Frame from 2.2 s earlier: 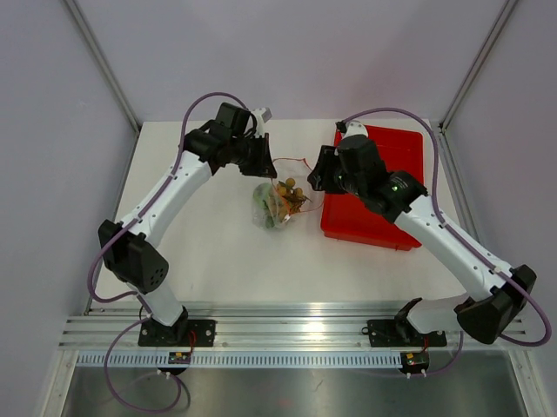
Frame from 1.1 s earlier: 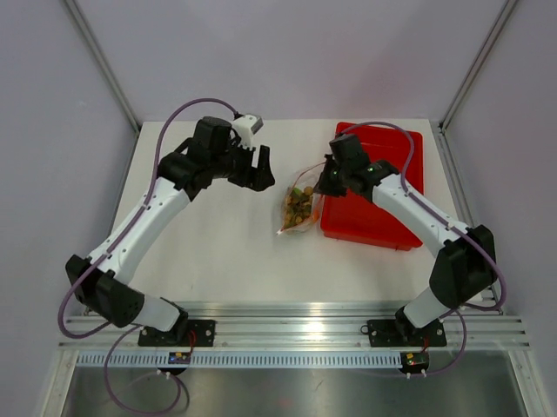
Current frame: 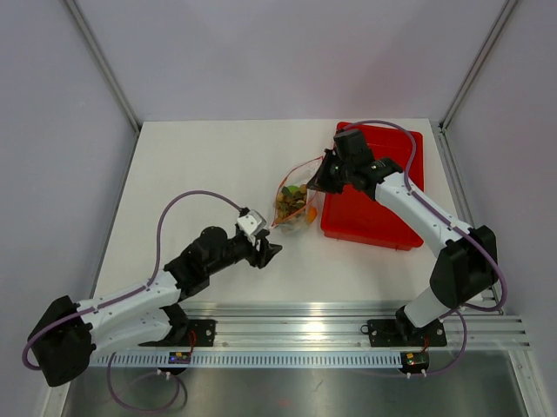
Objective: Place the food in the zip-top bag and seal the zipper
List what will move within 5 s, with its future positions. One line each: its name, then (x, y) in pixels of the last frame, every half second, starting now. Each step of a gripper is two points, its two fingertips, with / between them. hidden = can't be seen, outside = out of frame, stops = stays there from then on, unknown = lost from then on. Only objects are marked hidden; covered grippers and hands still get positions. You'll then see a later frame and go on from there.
clear zip-top bag with orange zipper: (295, 197) (297, 197) (294, 200) (292, 196) (292, 196) (292, 196) (288, 198) (283, 202) (286, 205) stops
green and orange mango: (303, 217) (303, 219) (300, 223) (299, 219) (298, 218) (299, 218) (289, 222) (274, 230) (278, 232) stops
round green fruit: (292, 192) (296, 192) (294, 198) (296, 192) (296, 191) (296, 192) (293, 196) (288, 205) (290, 211) stops
robot's left gripper: (270, 233)/(281, 245) (278, 227)/(278, 227) (272, 218)/(272, 218) (265, 216)/(282, 229) (263, 214)/(279, 224) (265, 210)/(280, 221) (276, 208)/(278, 209) (274, 196)/(275, 197) (275, 200)/(276, 201) stops
robot's right gripper: (308, 186)/(308, 186) (310, 186)/(310, 186) (308, 185)/(308, 185) (307, 184)/(307, 184) (307, 184)/(307, 184) (306, 185)/(306, 185) (305, 184)/(310, 186) (318, 170)/(330, 170) (292, 191)/(307, 188) (287, 203)/(302, 199) (291, 206)/(306, 202)

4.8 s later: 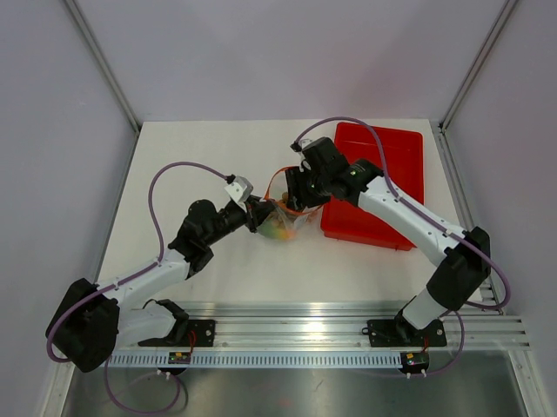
clear zip-top bag with orange zipper: (286, 208) (286, 207) (287, 207) (287, 206) (284, 204) (278, 207) (284, 211) (288, 223) (289, 229) stops
green and orange mango: (278, 231) (280, 235) (280, 234) (281, 234) (277, 234) (265, 233) (276, 240) (276, 250) stops
bunch of small brown longans: (285, 210) (285, 211) (286, 209) (287, 207) (284, 202) (282, 203) (288, 207) (292, 225) (290, 231) stops
round green fruit: (292, 214) (292, 214) (293, 214) (293, 214) (291, 211) (284, 206) (290, 212) (296, 227) stops
robot's left gripper: (276, 201)/(277, 202) (276, 203)/(277, 204) (276, 204)/(277, 205) (277, 205)/(278, 206) (277, 207)/(278, 208) (278, 209)/(278, 210) (280, 212)/(281, 213) (281, 213)/(282, 215) (281, 218)/(281, 220) stops
robot's right gripper: (289, 206)/(304, 202) (293, 203)/(308, 199) (294, 208)/(297, 207) (290, 204)/(290, 204) (295, 198)/(295, 198) (295, 204)/(300, 204) (299, 177)/(307, 174) (291, 195)/(294, 185) (273, 213)/(274, 196) (272, 212)/(273, 206) (273, 212)/(274, 205)

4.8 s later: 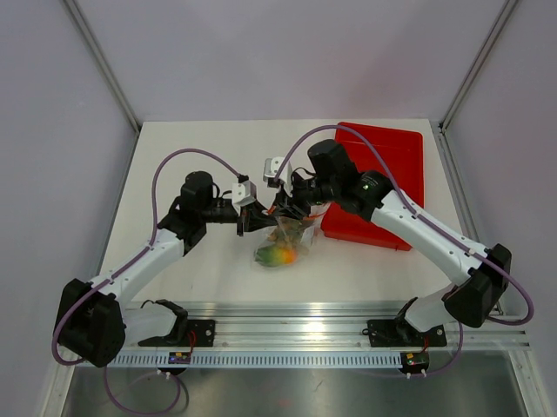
clear zip-top bag with orange zipper: (288, 231) (287, 229) (286, 227) (285, 226) (285, 225) (287, 224) (289, 224) (289, 224) (289, 225) (285, 228) (278, 224)
green and orange mango: (275, 255) (274, 253) (272, 248) (270, 245) (271, 245) (271, 245) (270, 244) (269, 243) (268, 243) (262, 242) (254, 233)
round green fruit: (296, 231) (297, 229) (297, 226) (298, 225) (298, 224) (299, 225) (299, 225) (299, 226) (299, 226) (295, 232) (285, 236)
robot's left gripper: (279, 220)/(279, 222) (278, 218)/(278, 223) (269, 204)/(274, 221) (268, 202)/(272, 212) (269, 206)/(269, 206) (269, 208)/(269, 208) (270, 209)/(270, 209) (270, 210)/(270, 210) (270, 211)/(270, 211) (263, 205)/(263, 205) (247, 186)/(247, 186)
robot's right gripper: (273, 213)/(273, 204) (274, 208)/(274, 208) (274, 204)/(274, 204) (275, 203)/(275, 203) (275, 203)/(275, 203) (269, 198)/(272, 187) (267, 214)/(268, 204) (265, 212)/(265, 206) (265, 209)/(265, 208) (272, 208)/(272, 207) (301, 217)/(301, 215)

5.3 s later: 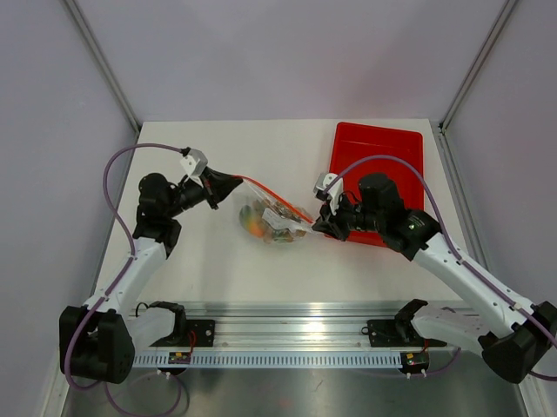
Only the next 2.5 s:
clear zip-top bag with orange zipper: (273, 215) (268, 207) (263, 185) (273, 180) (272, 193) (265, 219)
green and orange mango: (252, 222) (243, 217) (240, 192) (260, 179) (260, 181) (258, 193)
bunch of small brown longans: (278, 222) (271, 215) (266, 192) (278, 181) (278, 190) (272, 221)
round green fruit: (278, 232) (272, 227) (264, 207) hidden (291, 186) (290, 195)
robot's left gripper: (241, 177)/(241, 177) (240, 174)/(240, 174) (236, 122)/(243, 129) (207, 120)/(231, 132) (194, 176)/(220, 176) (178, 215)/(207, 208)
robot's right gripper: (314, 225)/(314, 224) (319, 231)/(320, 229) (298, 171)/(299, 170) (277, 213)/(291, 196) (330, 182)/(363, 179) (363, 217)/(394, 227)

